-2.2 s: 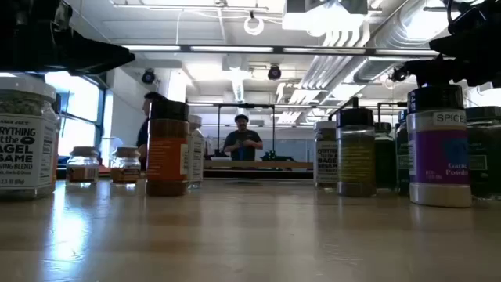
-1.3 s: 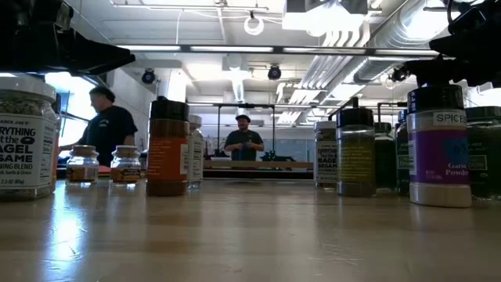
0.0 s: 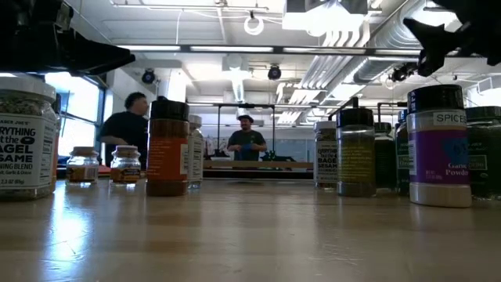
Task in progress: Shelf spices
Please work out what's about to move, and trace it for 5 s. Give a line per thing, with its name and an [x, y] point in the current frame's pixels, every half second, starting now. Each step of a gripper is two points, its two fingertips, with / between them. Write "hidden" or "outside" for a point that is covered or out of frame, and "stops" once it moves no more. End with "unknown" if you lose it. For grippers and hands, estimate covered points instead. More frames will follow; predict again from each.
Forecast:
bagel seasoning jar with white lid: [327, 155] [327, 155] [327, 155] [327, 155] [327, 155] [327, 155] [314, 138] [302, 121] [296, 112] [303, 135] [303, 142]
robot's left gripper: [136, 58]/[131, 53] [136, 58]/[131, 53] [136, 58]/[131, 52] [136, 61]/[131, 48] [136, 67]/[131, 51] [136, 74]/[131, 57] [136, 74]/[131, 57] [136, 74]/[131, 57] [136, 73]/[131, 56] stops
robot's right gripper: outside/[403, 18] outside/[373, 18] outside [297, 39]/[299, 51] [318, 112]/[312, 114] [326, 117]/[318, 121] [336, 141]/[327, 142] [329, 137]/[325, 138] [285, 88]/[288, 90] [305, 133]/[305, 133] [303, 135]/[300, 136]

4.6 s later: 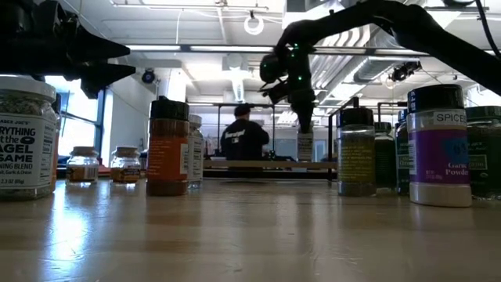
bagel seasoning jar with white lid: [189, 152] [189, 152] [189, 152] [189, 152] [189, 152] [189, 151] [188, 148] [186, 145] [249, 116] [290, 131] [302, 138]
robot's left gripper: [136, 70]/[131, 53] [136, 70]/[131, 52] [136, 69]/[131, 52] [136, 70]/[131, 52] [133, 63]/[121, 43] stops
robot's right gripper: [304, 135]/[304, 135] [302, 138]/[299, 138] [300, 130]/[295, 128] [253, 89]/[254, 91] [130, 31]/[148, 46] [157, 95]/[178, 102] [168, 132]/[189, 135] [168, 123]/[181, 127] [235, 89]/[239, 89] [280, 125]/[284, 126] [289, 133]/[295, 134]

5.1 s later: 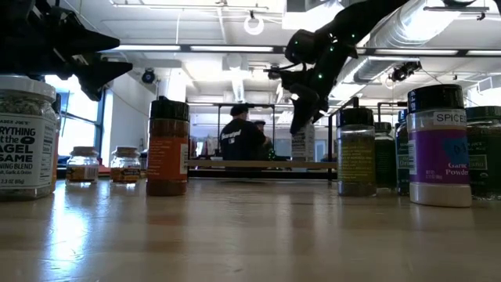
robot's right gripper: [292, 134]/[297, 134] [292, 108]/[300, 111] [289, 99]/[301, 104] [293, 99]/[302, 103] [295, 131]/[305, 131] [307, 129]/[318, 125] [300, 124]/[311, 123] [304, 134]/[315, 131] [302, 133]/[313, 129] [300, 130]/[312, 127] [291, 102]/[299, 101]

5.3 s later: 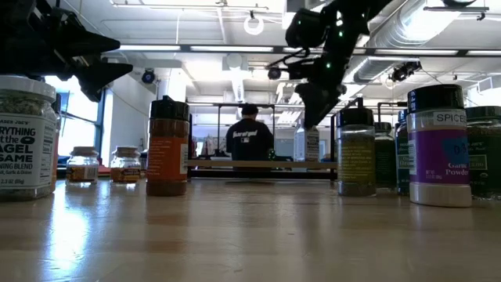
robot's right gripper: [306, 130]/[313, 126] [297, 143]/[305, 139] [283, 132]/[292, 130] [285, 132]/[296, 130] [281, 91]/[292, 89] [315, 110]/[326, 107] [311, 120]/[322, 117] [308, 121]/[319, 119] [307, 121]/[317, 118] [307, 112]/[319, 109] [315, 122]/[326, 118]

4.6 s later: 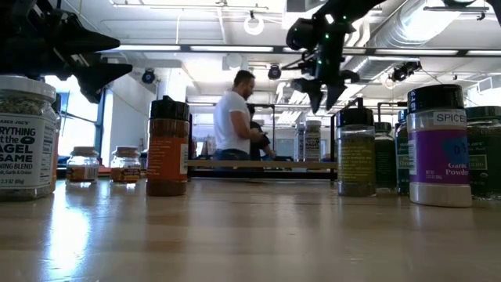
bagel seasoning jar with white lid: [21, 139] [21, 139] [21, 139] [21, 139] [21, 139] [21, 139] [20, 138] [18, 136] [28, 105] [135, 50] [224, 102]
robot's left gripper: [133, 68]/[121, 46] [133, 68]/[121, 46] [133, 68]/[121, 46] [133, 68]/[121, 45] [131, 58]/[119, 34] [113, 56]/[100, 32] [118, 40]/[108, 19] [120, 42]/[112, 22] [119, 42]/[111, 22] [121, 31]/[110, 10] [123, 36]/[112, 15]
robot's right gripper: [314, 114]/[326, 111] [315, 124]/[326, 119] [312, 122]/[322, 117] [295, 90]/[304, 84] [135, 6]/[147, 22] [41, 39]/[68, 64] [8, 82]/[48, 102] outside/[25, 106] outside/[29, 81] outside [212, 90]/[222, 95]

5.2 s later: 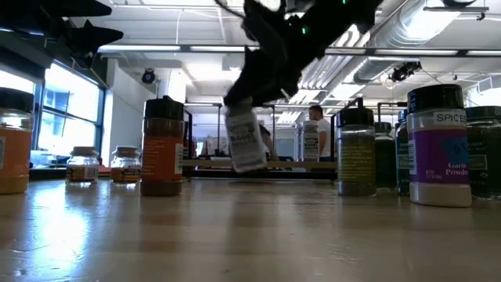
bagel seasoning jar with white lid: [244, 135] [255, 153] [269, 152] [273, 153] [277, 146] [314, 114] [313, 128] [317, 138] stops
robot's left gripper: [124, 35]/[113, 13] [124, 35]/[113, 13] [124, 35]/[112, 13] [123, 35]/[112, 13] [123, 36]/[112, 14] [123, 38]/[112, 16] [123, 38]/[112, 17] [123, 38]/[112, 16] [122, 43]/[112, 23] [145, 42]/[141, 26] [256, 55]/[257, 55]
robot's right gripper: [227, 106]/[235, 111] [240, 130]/[250, 135] [250, 97]/[258, 104] [263, 125]/[262, 127] [269, 118]/[269, 120] [304, 98]/[303, 99] [303, 114]/[305, 114] [303, 114]/[306, 114] [303, 114]/[306, 114] [289, 59]/[294, 62] [325, 54]/[332, 55]

